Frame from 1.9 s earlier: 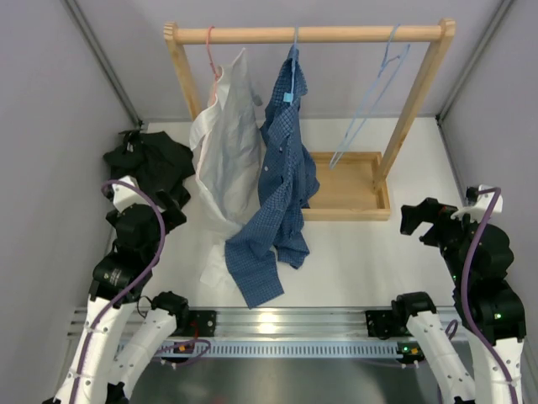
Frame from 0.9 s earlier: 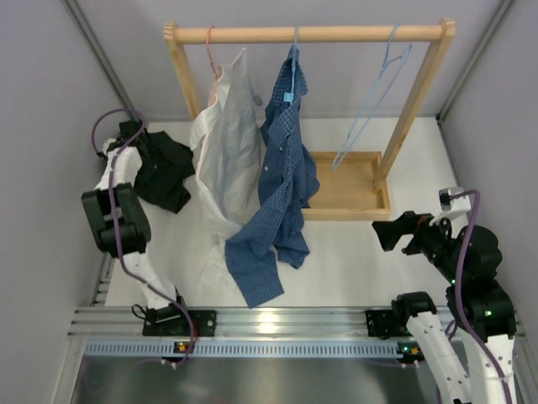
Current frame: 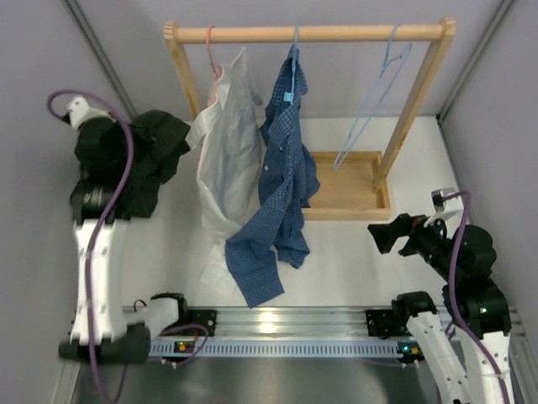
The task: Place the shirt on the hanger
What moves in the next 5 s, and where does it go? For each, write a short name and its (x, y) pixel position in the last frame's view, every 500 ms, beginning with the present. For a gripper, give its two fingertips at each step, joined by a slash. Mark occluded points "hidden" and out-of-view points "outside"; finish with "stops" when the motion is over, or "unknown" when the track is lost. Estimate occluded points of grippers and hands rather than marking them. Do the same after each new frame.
black pinstriped shirt: (145, 162) (212, 240) (228, 251) (259, 262) (259, 279) (262, 278) (262, 276) (261, 273) (272, 260) (289, 258) (296, 261)
robot's left gripper: (142, 130)/(142, 130) (188, 202)/(188, 202) (213, 173)/(213, 173) (310, 237)/(310, 237) (308, 244)/(332, 263) (183, 221)/(212, 212) (150, 222)/(174, 200) (151, 226)/(176, 205) (177, 211)/(203, 206) (267, 254)/(280, 260) (281, 247)/(292, 256)
robot's right gripper: (369, 226)/(396, 221) (371, 219)/(399, 217) (356, 228)/(378, 219) (359, 230)/(382, 224) (360, 237)/(382, 225) (309, 279)/(321, 252) (248, 303)/(252, 268) (238, 278)/(238, 272) (295, 235)/(295, 235) (344, 231)/(344, 231) (346, 232)/(346, 232)

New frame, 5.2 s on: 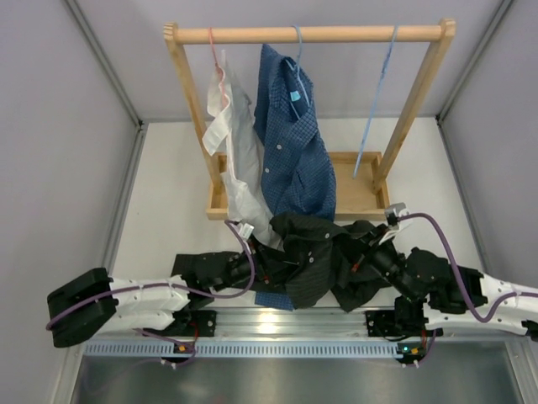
black pinstriped shirt: (298, 263) (304, 263) (307, 265) (304, 273) (304, 273) (305, 264) (308, 250) (309, 260) (309, 259) (307, 259) (303, 256)
robot's left gripper: (291, 255)/(300, 266) (289, 252)/(290, 254) (272, 237)/(272, 237) (294, 252)/(294, 252) (291, 263)/(291, 263) (273, 208)/(273, 208) (296, 206)/(297, 206) (290, 237)/(309, 253) (297, 242)/(306, 245) (291, 243)/(297, 248) (299, 251)/(299, 251)
robot's right gripper: (334, 235)/(334, 235) (336, 238)/(336, 238) (350, 246)/(354, 242) (308, 265)/(326, 235) (300, 271)/(311, 241) (297, 202)/(297, 202) (355, 194)/(355, 194) (368, 203)/(368, 203) (351, 204)/(351, 204) (341, 196)/(341, 196) (325, 196)/(325, 196)

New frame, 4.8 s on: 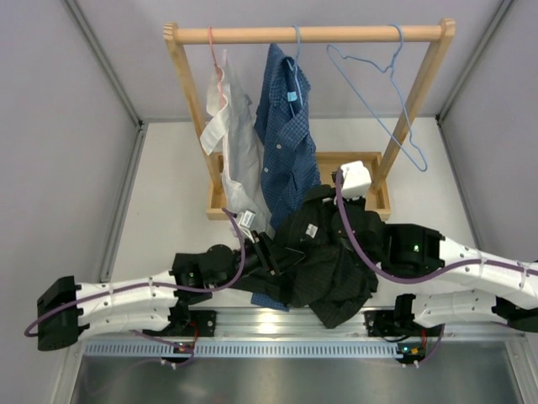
black pinstriped shirt: (306, 258) (296, 253) (238, 243) (243, 270) (247, 271) (252, 269) (279, 257) (288, 273) stops
robot's left gripper: (296, 252)/(304, 254) (267, 204)/(267, 204) (218, 154)/(218, 154) (192, 202)/(192, 202) (187, 208)/(187, 208) (186, 207)/(186, 207) (193, 189)/(193, 189) (253, 220)/(253, 220) (269, 229)/(269, 229) (269, 223)/(269, 223) (264, 226)/(274, 230)
robot's right gripper: (329, 197)/(329, 197) (314, 192)/(314, 192) (283, 223)/(283, 223) (242, 256)/(267, 234) (297, 260)/(314, 229) (292, 259)/(292, 259) (378, 190)/(378, 190) (349, 252)/(367, 235) (286, 252)/(298, 238) (277, 248)/(280, 245) (298, 221)/(298, 221)

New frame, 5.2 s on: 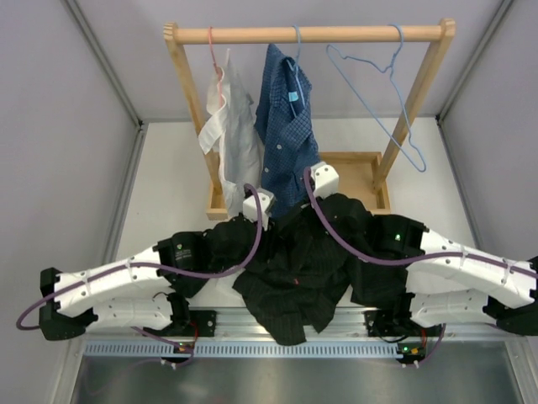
robot's left gripper: (274, 235)/(284, 240) (268, 239)/(289, 246) (273, 241)/(283, 243) (273, 244)/(283, 245) (277, 247)/(277, 247) (267, 254)/(267, 254) (267, 253)/(267, 253) (267, 254)/(267, 254) (267, 255)/(267, 255) (266, 255)/(266, 255) (262, 254)/(262, 254)
robot's right gripper: (305, 212)/(305, 212) (303, 211)/(303, 211) (306, 203)/(306, 203) (303, 204)/(303, 204) (310, 217)/(313, 215) (325, 209)/(345, 196) (398, 136)/(432, 132) (388, 147)/(396, 145) (385, 148)/(388, 147) (388, 140)/(388, 140) (391, 126)/(391, 126)

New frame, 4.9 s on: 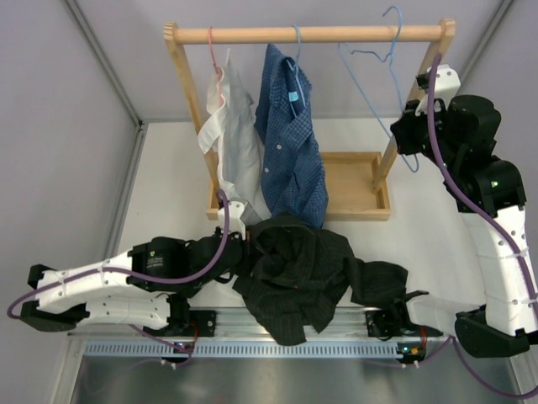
black pinstriped shirt: (294, 275) (293, 274) (291, 273) (289, 272) (290, 272) (290, 273) (287, 272) (283, 266) (279, 260) (280, 263) (281, 273)
light blue wire hanger: (382, 89) (386, 118) (397, 183) (343, 247) (328, 251) (304, 246) (274, 241) (274, 234) (274, 226) (283, 237) (283, 253)
robot's left gripper: (262, 254)/(262, 254) (261, 252)/(261, 252) (257, 242)/(257, 242) (258, 236)/(258, 236) (271, 243)/(271, 243) (281, 253)/(281, 253) (275, 245)/(275, 245) (295, 241)/(295, 241) (272, 208)/(285, 231) (269, 200)/(281, 239) (287, 237)/(289, 256)
robot's right gripper: (392, 127)/(392, 127) (390, 129)/(390, 129) (414, 238)/(414, 238) (376, 279)/(376, 279) (353, 279)/(353, 279) (329, 266)/(329, 266) (296, 256)/(296, 256) (281, 253)/(281, 253) (289, 247)/(289, 247) (301, 256)/(301, 256) (306, 273)/(306, 273)

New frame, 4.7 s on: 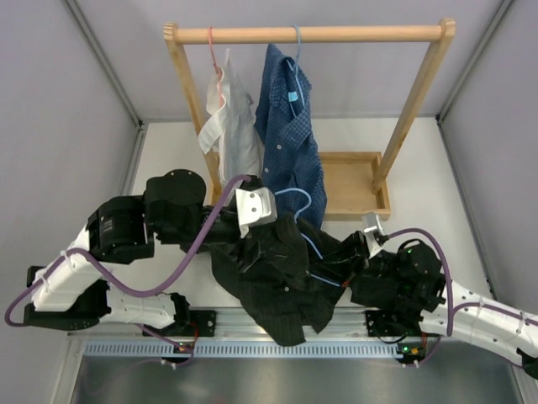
black pinstriped shirt: (282, 268) (281, 276) (278, 281) (279, 283) (277, 283) (272, 276) (273, 273) (274, 271) (279, 270) (285, 271) (285, 267)
light blue wire hanger: (284, 247) (283, 256) (284, 263) (282, 267) (267, 264) (259, 244) (261, 236) (259, 232) (256, 232) (259, 238) (264, 229)
robot's left gripper: (281, 215)/(287, 255) (287, 239)/(288, 257) (274, 226)/(278, 267) (291, 253)/(290, 265) (280, 261)/(280, 262) (258, 233)/(259, 234) (266, 220)/(267, 221) (256, 220)/(256, 221) (244, 226)/(245, 227) (269, 224)/(270, 225) (275, 211)/(275, 212)
robot's right gripper: (304, 264)/(304, 264) (306, 275)/(306, 275) (311, 281)/(311, 281) (308, 287)/(308, 287) (317, 288)/(313, 269) (338, 264)/(339, 252) (302, 261)/(304, 256) (322, 234)/(322, 234) (336, 221)/(336, 221) (331, 208)/(331, 208) (303, 238)/(303, 238)

